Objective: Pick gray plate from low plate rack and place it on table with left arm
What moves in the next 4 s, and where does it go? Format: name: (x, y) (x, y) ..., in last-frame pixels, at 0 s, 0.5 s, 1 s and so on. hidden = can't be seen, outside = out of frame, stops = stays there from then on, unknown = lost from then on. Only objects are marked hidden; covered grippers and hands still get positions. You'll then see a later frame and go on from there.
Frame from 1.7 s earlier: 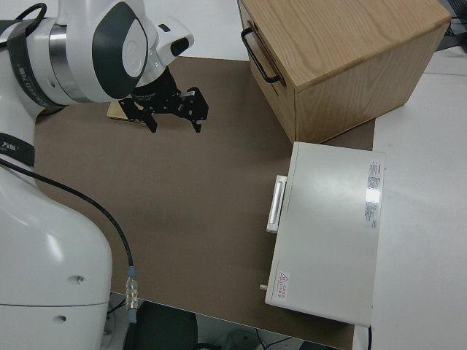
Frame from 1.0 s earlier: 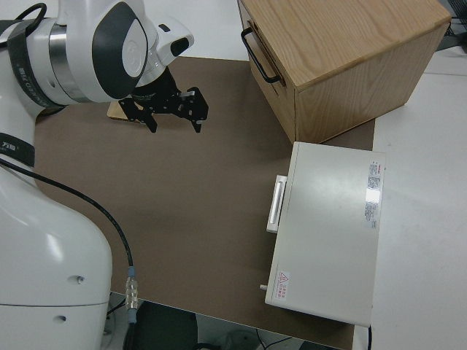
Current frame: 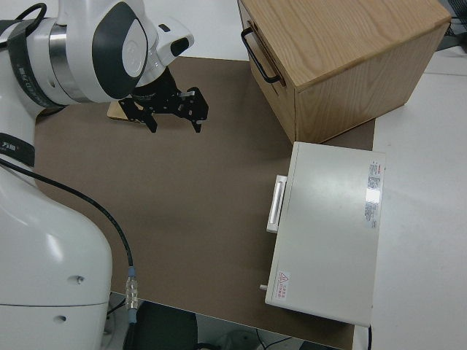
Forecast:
gray plate: hidden hidden hidden hidden (19, 169) (26, 170) (33, 171) (37, 174) (38, 176)

